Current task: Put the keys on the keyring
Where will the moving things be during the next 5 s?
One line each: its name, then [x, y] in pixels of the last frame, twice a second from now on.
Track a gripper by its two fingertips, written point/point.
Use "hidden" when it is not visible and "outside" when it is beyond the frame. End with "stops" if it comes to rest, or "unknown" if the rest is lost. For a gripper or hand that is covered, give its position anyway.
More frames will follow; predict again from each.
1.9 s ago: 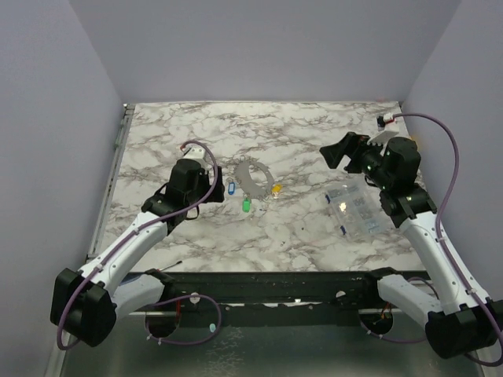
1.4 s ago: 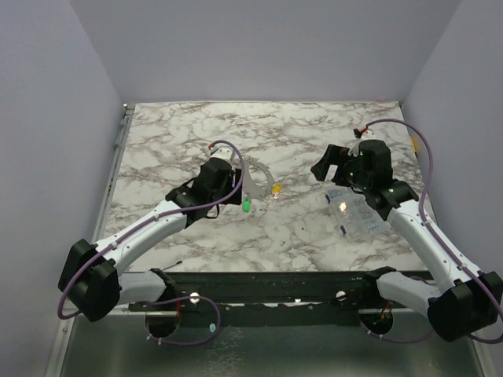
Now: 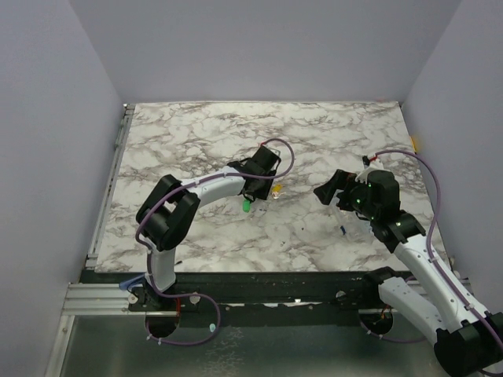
large flat metal keyring: [254, 178] [254, 178] [254, 178] [254, 178] hidden [255, 174] [259, 188] [262, 187] [259, 181] [273, 188] [266, 195]
key with green tag: [247, 203] [247, 203] [247, 203] [247, 203] [247, 201] hidden hidden hidden hidden [258, 189] hidden
key with yellow tag: [276, 191] [276, 191] [276, 191] [276, 191] [275, 188] [267, 183] hidden hidden [261, 182] [276, 190] [273, 194]
robot's left gripper: [255, 191]/[264, 195] [257, 191]/[263, 194] [259, 193]/[263, 194] [262, 194]/[262, 194] [263, 185]/[263, 185] [260, 168]/[260, 168] [253, 163]/[253, 163] [254, 165]/[254, 165] [245, 157]/[245, 157] [260, 169]/[260, 169] [264, 172]/[264, 172]
robot's right gripper: [316, 189]/[337, 194] [315, 190]/[336, 195] [314, 191]/[335, 195] [314, 191]/[335, 195] [309, 190]/[328, 191] [304, 191]/[322, 191] [300, 186]/[316, 181] [297, 181]/[308, 169] [290, 180]/[298, 166] [288, 163]/[292, 153] [265, 181]/[266, 174]

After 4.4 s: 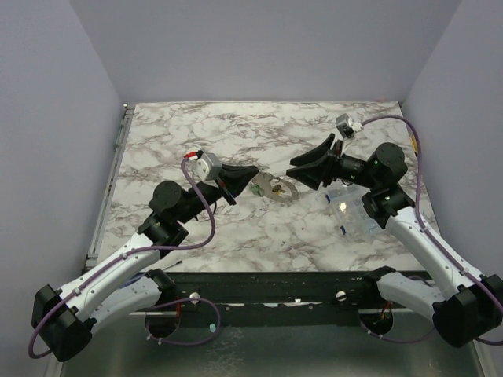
large flat metal keyring: [274, 188] [267, 192] [262, 209] [244, 233] [240, 238] stops
key with green tag: [258, 189] hidden [235, 207] [213, 238] [208, 244] stops
key with yellow tag: [277, 189] [273, 194] hidden [224, 259] stops
robot's left gripper: [257, 167]/[257, 167] [264, 172]/[264, 172] [262, 170]/[262, 170] [259, 166]/[259, 166] [233, 170]/[251, 175] [215, 214]/[233, 215] [219, 218]/[231, 217] [227, 219]/[236, 218] [227, 221]/[238, 219] [226, 221]/[238, 219] [231, 222]/[236, 221]
robot's right gripper: [288, 171]/[291, 160] [273, 173]/[275, 166] [259, 188]/[261, 180] [266, 190]/[269, 175] [271, 189]/[285, 178] [279, 196]/[296, 188] [281, 200]/[299, 191] stops

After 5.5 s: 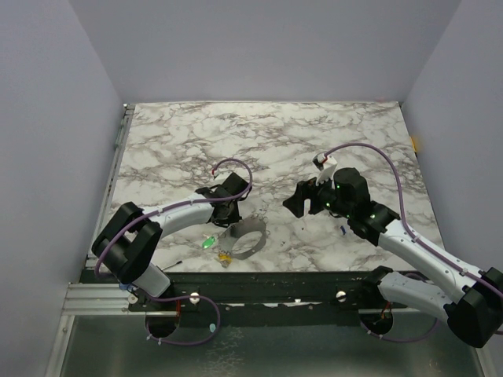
large flat metal keyring: [243, 238] [244, 236] [246, 227] [256, 212] [267, 209] [264, 220] [262, 222] [268, 217] [265, 220] stops
key with green tag: [210, 242] [211, 240] hidden hidden hidden hidden hidden [265, 191] [269, 201] hidden hidden
key with yellow tag: [225, 258] [224, 258] [224, 253] hidden hidden hidden hidden hidden [258, 213] [268, 212] [269, 211]
robot's left gripper: [231, 219]/[234, 219] [236, 217]/[237, 217] [241, 205]/[241, 205] [251, 196]/[251, 196] [265, 192]/[265, 192] [265, 195]/[265, 195] [264, 196]/[265, 196] [264, 193]/[264, 193] [266, 196]/[267, 196] stops
robot's right gripper: [284, 202]/[301, 194] [284, 202]/[301, 194] [283, 203]/[301, 194] [284, 204]/[295, 187] [281, 204]/[284, 179] [275, 202]/[276, 178] [271, 200]/[271, 186] [272, 208]/[270, 197] [271, 205]/[270, 194] stops

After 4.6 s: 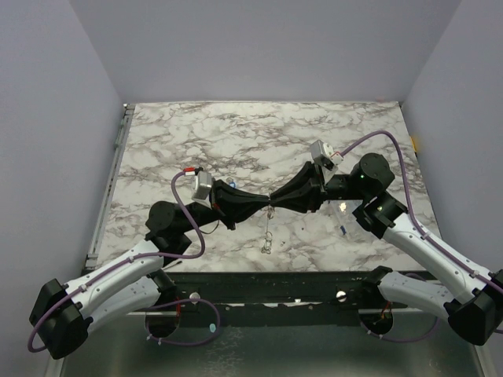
large flat metal keyring: [269, 223] [266, 223] [267, 222] [270, 224] [271, 222] [272, 227] [273, 235] [272, 237] stops
key with yellow tag: [270, 212] [269, 211] [270, 220] hidden hidden hidden [272, 227] [269, 229] stops
robot's left gripper: [269, 198]/[269, 198] [269, 197]/[269, 197] [270, 196]/[270, 196] [269, 192]/[270, 201] [266, 185]/[271, 206] [260, 184]/[266, 200] [268, 202]/[270, 216] [270, 209]/[271, 219] stops
robot's right gripper: [271, 202]/[270, 197] [270, 204]/[269, 198] [268, 202]/[268, 202] [269, 205]/[269, 204] [270, 209]/[270, 209] [273, 210]/[273, 210] [274, 221]/[274, 221] stops

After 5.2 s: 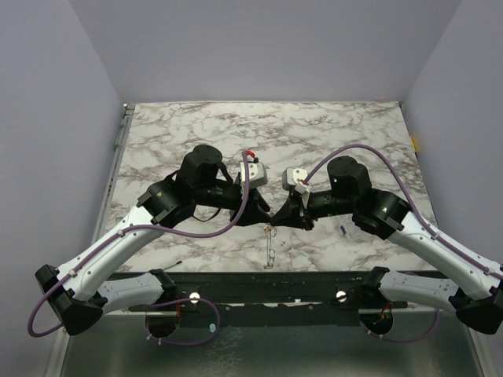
large flat metal keyring: [270, 238] [270, 237] [271, 236] [273, 235] [271, 230] [271, 225] [269, 224] stops
key with yellow tag: [268, 229] [268, 228] [270, 227] [272, 227] hidden [269, 216] [273, 217] [276, 219] [271, 219] [268, 220] hidden
robot's left gripper: [270, 209]/[272, 219] [270, 212]/[271, 219] [272, 214]/[273, 219] [275, 218]/[275, 218] [272, 210]/[272, 210] [271, 205]/[271, 205] [270, 205]/[270, 205] [270, 205]/[270, 205] [270, 205]/[270, 205] [267, 199]/[269, 209] [249, 182]/[263, 212]
robot's right gripper: [271, 222]/[271, 222] [271, 221]/[271, 221] [272, 221]/[272, 221] [274, 219]/[274, 219] [273, 216]/[276, 197] [280, 207]/[283, 196] [274, 206]/[276, 198] [269, 208]/[269, 205] [268, 209]/[268, 208] stops

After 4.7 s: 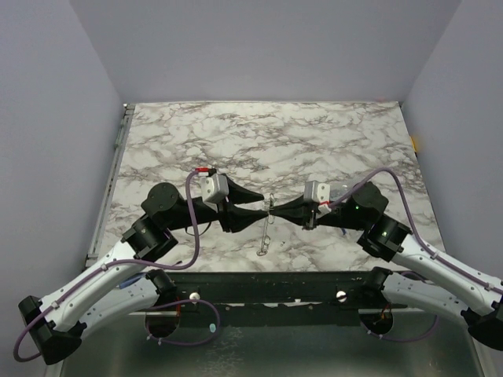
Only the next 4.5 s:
large flat metal keyring: [267, 225] [265, 226] [263, 232] [265, 232] [265, 235] [269, 238] stops
key with green tag: [271, 207] [278, 208] [281, 218] [285, 220] [285, 223] stops
robot's left gripper: [264, 196]/[268, 212] [242, 179]/[260, 204] [218, 183]/[245, 191] [208, 186]/[233, 189] [221, 184]/[241, 186] [226, 181]/[240, 179] [226, 182]/[237, 181] [227, 182]/[237, 180] [228, 181]/[236, 180] [228, 178]/[236, 177]
robot's right gripper: [270, 209]/[270, 209] [269, 212]/[269, 212] [268, 224]/[268, 224] [271, 222]/[271, 221] [272, 224]/[272, 224] [277, 228]/[277, 228] stops

